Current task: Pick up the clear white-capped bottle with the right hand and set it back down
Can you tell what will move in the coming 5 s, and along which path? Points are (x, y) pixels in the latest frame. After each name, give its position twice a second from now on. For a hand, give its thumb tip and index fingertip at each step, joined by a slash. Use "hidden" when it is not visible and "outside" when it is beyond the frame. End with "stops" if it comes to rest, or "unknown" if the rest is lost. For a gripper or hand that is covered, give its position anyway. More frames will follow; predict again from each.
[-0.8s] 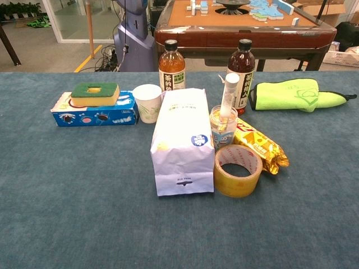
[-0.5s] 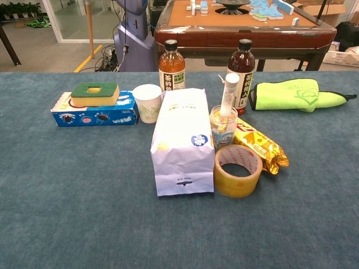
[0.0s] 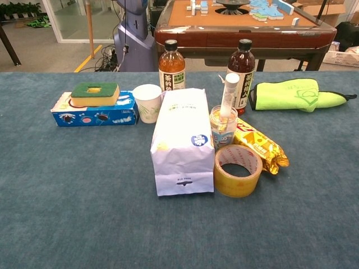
clear tube-shaped bottle with white cap: (227, 108) (227, 108) (227, 108) (227, 108) (227, 107) (225, 103) (241, 78) (268, 42) (301, 39) (298, 47) (300, 52)
right robot hand: outside (273, 104)/(266, 80) (240, 115)/(237, 97) (225, 114)/(224, 100) (223, 113)/(223, 101) (221, 112)/(223, 100) (234, 88)/(238, 76) (271, 33)/(272, 30) (296, 41)/(298, 34) (296, 45)/(296, 41) (297, 52)/(297, 47)

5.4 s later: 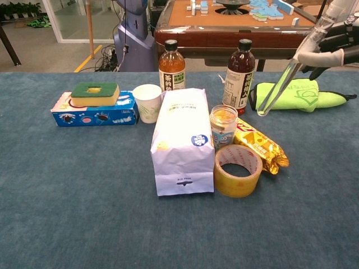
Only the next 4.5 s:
clear tube-shaped bottle with white cap: (302, 57) (306, 59) (310, 59) (310, 59) (300, 56) (267, 49) (242, 56) (235, 73) (228, 89) (222, 98)
right robot hand: (298, 57)/(298, 52) (302, 62)/(303, 56) (305, 65)/(306, 57) (304, 66)/(305, 57) (296, 59)/(297, 52) (265, 46)/(266, 40) (240, 54)/(241, 48) (230, 77)/(232, 70) (230, 89)/(229, 73) (234, 87)/(228, 58)

